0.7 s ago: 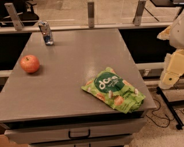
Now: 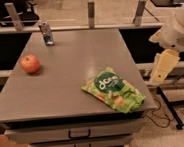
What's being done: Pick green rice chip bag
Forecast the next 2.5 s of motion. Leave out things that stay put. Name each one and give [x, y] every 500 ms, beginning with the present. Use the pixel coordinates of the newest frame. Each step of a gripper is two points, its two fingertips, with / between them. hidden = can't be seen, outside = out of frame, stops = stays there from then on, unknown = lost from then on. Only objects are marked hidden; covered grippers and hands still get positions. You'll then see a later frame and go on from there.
green rice chip bag: [114, 91] [114, 91] [114, 91] [112, 88] [108, 79] [103, 70]
robot gripper: [152, 84]/[158, 70] [136, 88]/[142, 72] [126, 93]/[132, 77] [119, 93]/[124, 78] [112, 83]/[116, 72] [105, 73]/[108, 67]

